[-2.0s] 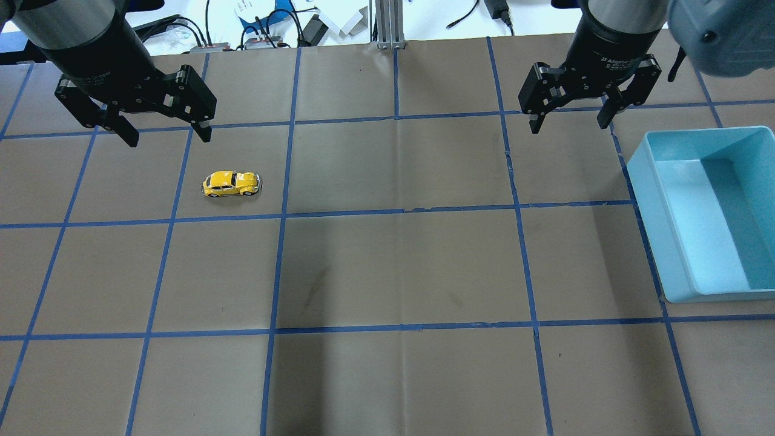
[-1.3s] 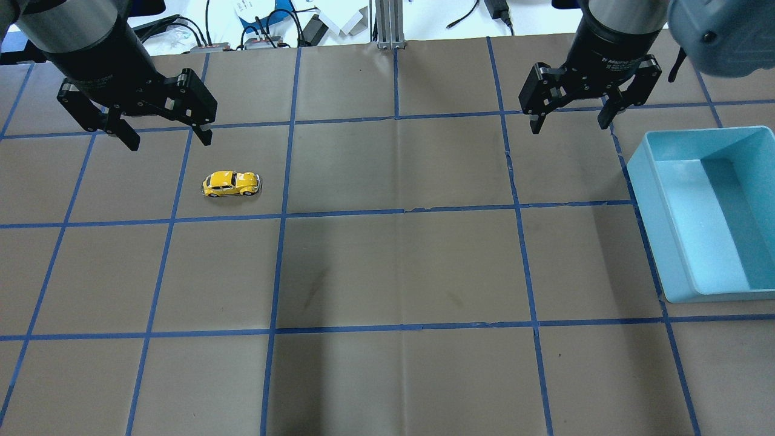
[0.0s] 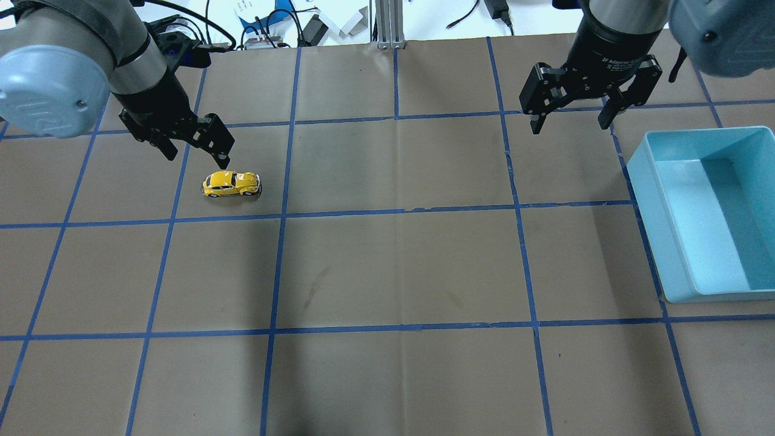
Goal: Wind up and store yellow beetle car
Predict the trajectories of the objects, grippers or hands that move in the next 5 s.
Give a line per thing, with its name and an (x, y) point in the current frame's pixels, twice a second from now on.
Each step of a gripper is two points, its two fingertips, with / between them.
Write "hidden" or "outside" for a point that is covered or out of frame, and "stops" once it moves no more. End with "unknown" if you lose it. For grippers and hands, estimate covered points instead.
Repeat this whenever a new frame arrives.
robot's left gripper: (174, 156)/(223, 164) (198, 162)/(230, 183) (214, 161)/(227, 192) (235, 157)/(234, 191) (240, 157)/(232, 191) (237, 153)/(229, 187) (225, 159)/(219, 192) (226, 163)/(220, 194) (226, 170)/(222, 189) stops

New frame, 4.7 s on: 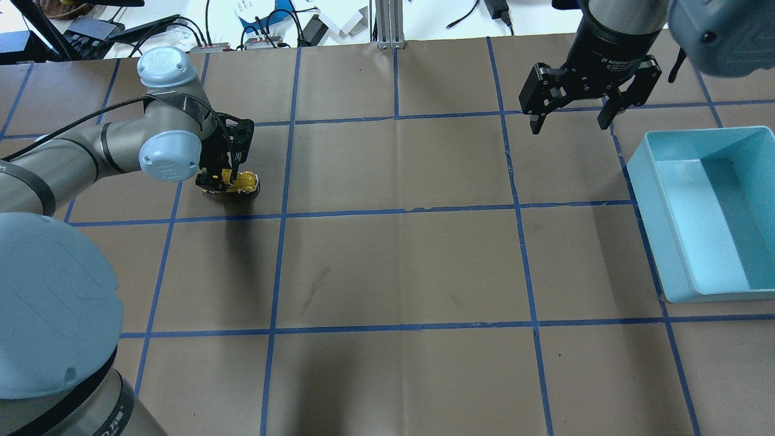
yellow toy beetle car: (230, 183) (222, 182) (212, 182) (202, 183) (195, 184) (188, 185) (181, 186) (183, 187) (187, 188) (198, 187) (222, 186)
robot's left gripper: (224, 172)/(220, 188) (217, 171)/(213, 188) (203, 171)/(199, 188) (196, 172)/(192, 189) (190, 174)/(186, 191) (184, 175)/(180, 192) (175, 178)/(170, 195) (174, 178)/(169, 195) (172, 167)/(162, 201) stops

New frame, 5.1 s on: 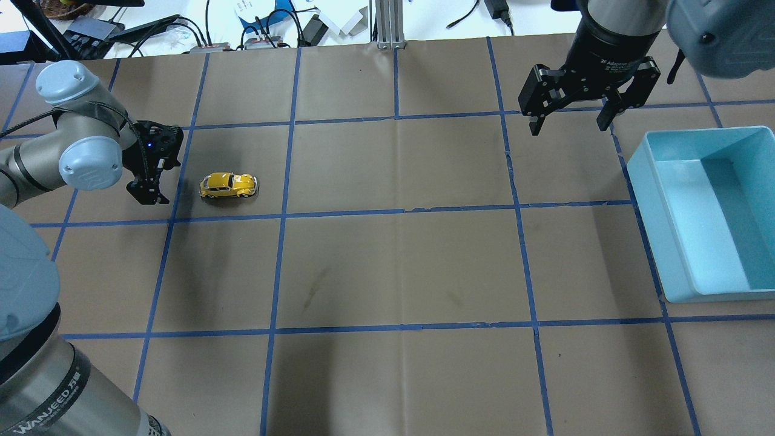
yellow toy beetle car: (229, 185) (271, 183) (314, 182) (358, 180) (403, 178) (430, 177) (440, 177) stops
robot's left gripper: (173, 166)/(163, 201) (173, 166)/(163, 200) (173, 165)/(162, 200) (168, 159)/(159, 194) (171, 145)/(166, 182) (192, 123)/(198, 159) (217, 119)/(243, 151) (209, 126)/(258, 146) (145, 122)/(208, 124) (143, 123)/(208, 116) (140, 126)/(206, 120)
robot's right gripper: (536, 130)/(598, 126) (536, 130)/(598, 126) (536, 130)/(598, 126) (536, 130)/(598, 126) (535, 130)/(598, 126) (535, 130)/(597, 126) (536, 130)/(598, 126) (539, 127)/(602, 123) (530, 133)/(590, 128) (473, 159)/(526, 150) (451, 168)/(500, 156)

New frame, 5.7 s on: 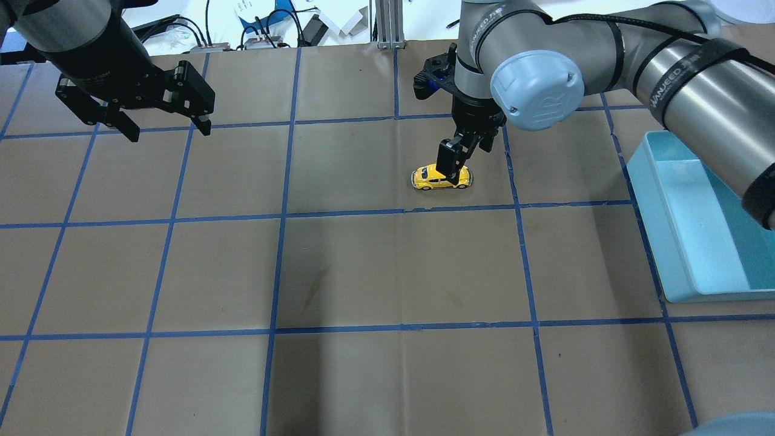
yellow toy beetle car: (440, 177) (440, 177) (440, 177) (440, 177) (440, 177) (440, 177) (442, 177) (443, 170) (456, 150) (497, 136) (567, 132)
robot's right gripper: (454, 180)/(484, 150) (454, 175)/(470, 139) (453, 179)/(460, 142) (451, 186)/(451, 150) (444, 189)/(442, 153) (443, 192)/(440, 157) (442, 191)/(440, 160) (442, 181)/(440, 163) (453, 158)/(454, 138) (488, 142)/(499, 123) (555, 134)/(574, 121)

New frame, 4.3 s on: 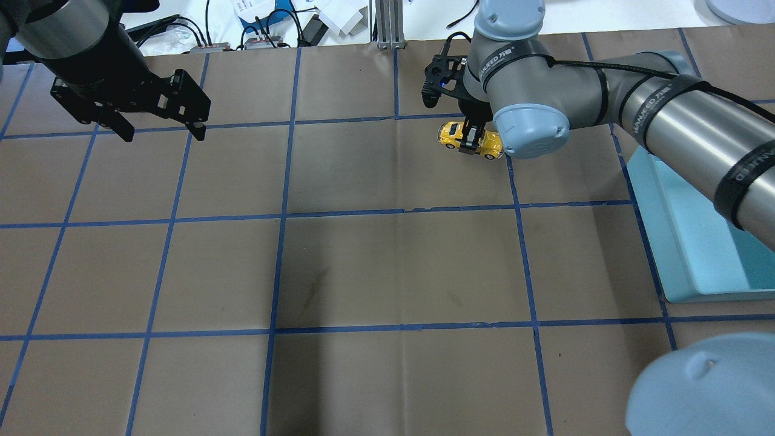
yellow toy beetle car: (471, 140) (532, 131) (618, 137) (703, 159) (739, 183) (727, 209) (718, 230) (717, 236) (712, 239) stops
robot's right gripper: (468, 148)/(474, 128) (523, 135)/(539, 119) (602, 134)/(624, 124) (700, 159)/(726, 154) (730, 180)/(756, 176) (713, 205)/(738, 201) (704, 228)/(729, 226) (704, 234)/(729, 232) (703, 230)/(745, 227) (728, 214)/outside (772, 181)/outside

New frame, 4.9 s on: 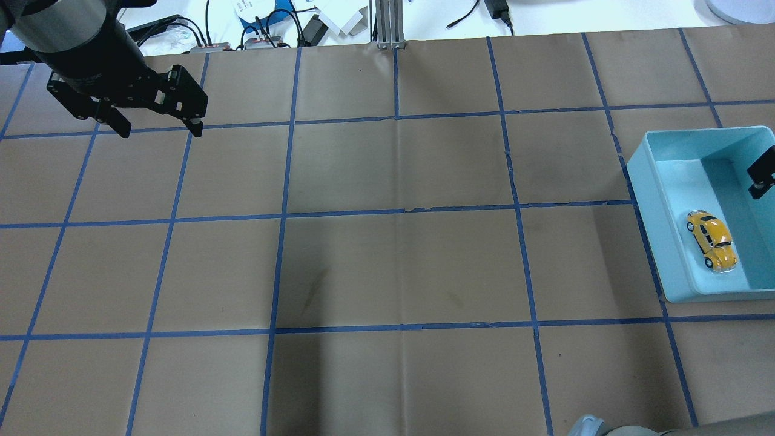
robot's left gripper: (130, 132)/(196, 131) (128, 129)/(195, 128) (128, 128)/(195, 126) (127, 126)/(194, 125) (126, 124)/(192, 124) (126, 124)/(193, 125) (129, 128)/(195, 129) (138, 132)/(202, 131) (147, 138)/(210, 135) stops
robot's right gripper: (757, 194)/outside outside outside outside (675, 87)/(745, 69) (574, 93)/(643, 80) (524, 103)/(593, 96) (526, 110)/(596, 100) (522, 129)/(593, 121) (515, 124)/(585, 118) (516, 122)/(586, 116)

